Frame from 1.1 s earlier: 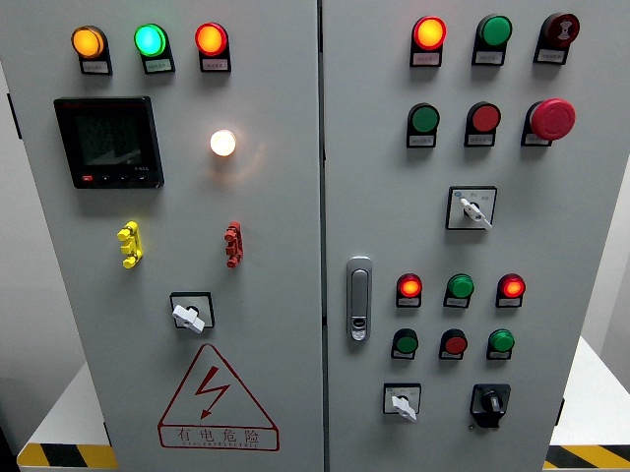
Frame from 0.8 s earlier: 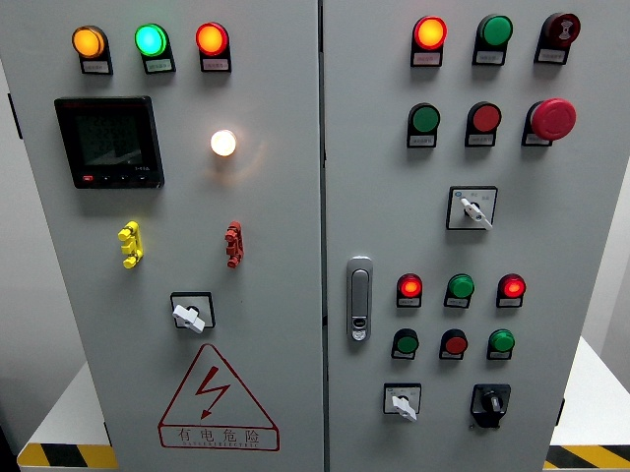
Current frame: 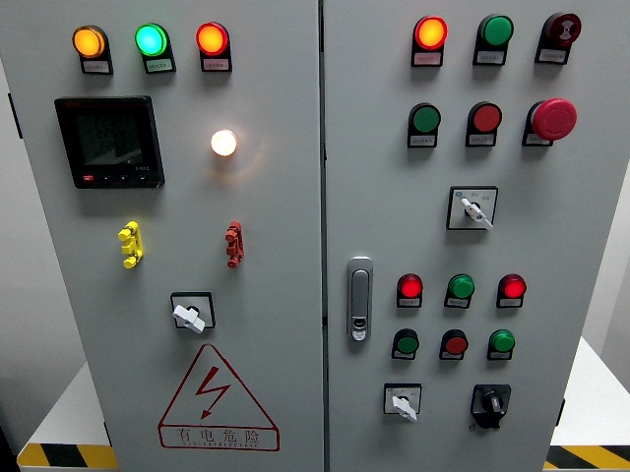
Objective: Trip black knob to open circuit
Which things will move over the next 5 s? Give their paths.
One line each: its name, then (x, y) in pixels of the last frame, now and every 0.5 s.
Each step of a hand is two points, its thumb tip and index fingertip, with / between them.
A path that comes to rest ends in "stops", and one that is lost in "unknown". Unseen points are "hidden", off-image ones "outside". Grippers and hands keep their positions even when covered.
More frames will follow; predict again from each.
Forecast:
robot hand: outside outside outside outside outside outside outside outside (527, 470)/(532, 433) (515, 467)/(518, 427) (503, 459)/(503, 421)

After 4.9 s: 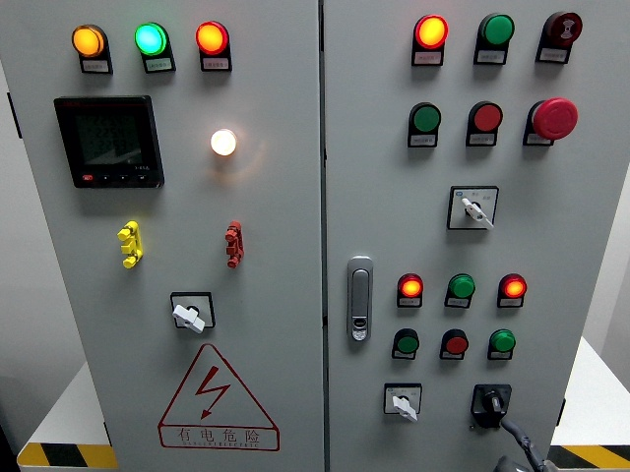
robot hand: (504, 460)/(504, 422) (497, 455)/(500, 418) (490, 457)/(496, 420) (486, 458)/(493, 421) (483, 458)/(489, 422) (482, 458)/(487, 422) (486, 459)/(490, 424) (493, 459)/(496, 424) (499, 462)/(501, 427) (499, 470)/(511, 439) (493, 462)/(521, 442)

